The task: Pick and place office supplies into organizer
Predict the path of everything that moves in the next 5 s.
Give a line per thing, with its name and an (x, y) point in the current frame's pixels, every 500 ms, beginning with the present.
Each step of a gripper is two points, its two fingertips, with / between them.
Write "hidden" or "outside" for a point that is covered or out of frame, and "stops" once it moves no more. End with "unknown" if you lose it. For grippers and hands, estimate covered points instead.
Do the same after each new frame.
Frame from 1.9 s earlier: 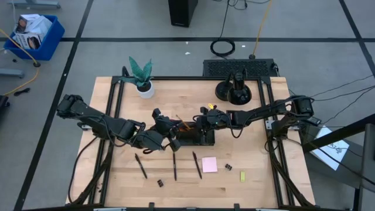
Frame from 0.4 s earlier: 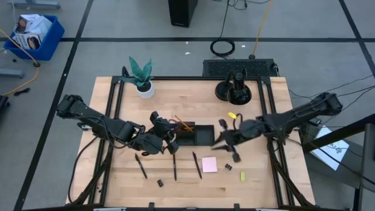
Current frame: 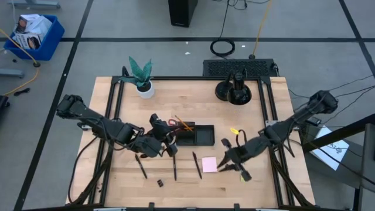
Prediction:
robot's left gripper: (180, 127)/(181, 129) (179, 133)/(180, 136) (179, 134)/(180, 136) (169, 132)/(170, 134) (151, 125)/(153, 126) (143, 126)/(145, 128) (143, 128)/(144, 130) stops
robot's right gripper: (219, 172)/(217, 169) (217, 183)/(216, 180) (213, 180)/(212, 177) (207, 172)/(206, 169) (202, 163)/(201, 160) (198, 165)/(199, 162) (198, 167)/(198, 164) (195, 168)/(196, 165) (194, 166)/(195, 163) (197, 167)/(198, 165) (197, 162)/(199, 160)

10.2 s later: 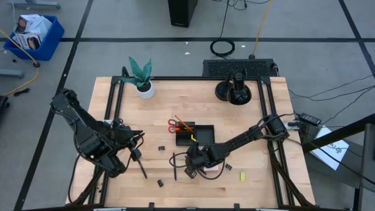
black pen: (197, 164) (199, 166) (199, 167) (197, 167) (194, 163) (191, 155) (187, 143) (185, 130) (185, 123) stops
robot's right gripper: (198, 164)/(199, 163) (196, 164)/(197, 164) (196, 166)/(196, 165) (194, 167)/(195, 166) (190, 162)/(190, 161) (187, 153)/(187, 152) (183, 141)/(183, 140) (180, 124)/(180, 124) (181, 118)/(181, 117) (182, 121)/(182, 120) (182, 122)/(182, 121)

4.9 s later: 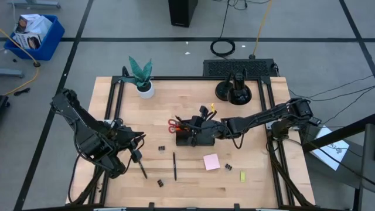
robot's right gripper: (182, 122)/(182, 121) (182, 121)/(182, 121) (182, 121)/(182, 121) (183, 122)/(183, 121) (184, 121)/(184, 121) (185, 121)/(186, 120) (186, 121)/(186, 121) (185, 123)/(186, 122) (186, 124)/(186, 124) (187, 125)/(188, 125) (190, 126)/(190, 125)

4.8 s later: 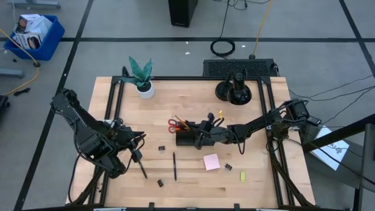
robot's right gripper: (189, 126)/(190, 125) (190, 126)/(191, 126) (191, 128)/(191, 127) (190, 129)/(191, 129) (190, 130)/(191, 128) (188, 130)/(190, 126) (191, 136)/(193, 130) (207, 164)/(207, 158) (213, 163)/(213, 157) (218, 140)/(220, 135) (232, 121)/(234, 116)

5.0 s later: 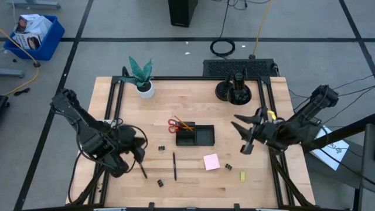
robot's left gripper: (145, 140)/(147, 141) (139, 165)/(141, 165) (141, 169)/(143, 168) (138, 166)/(140, 165) (136, 166)/(142, 164) (138, 168)/(145, 165) (137, 165)/(144, 162) (135, 165)/(143, 163) (138, 167)/(145, 164) (136, 165)/(143, 162) (135, 161)/(142, 159)
robot's right gripper: (232, 121)/(234, 116) (234, 121)/(237, 116) (237, 121)/(239, 115) (242, 125)/(244, 119) stops

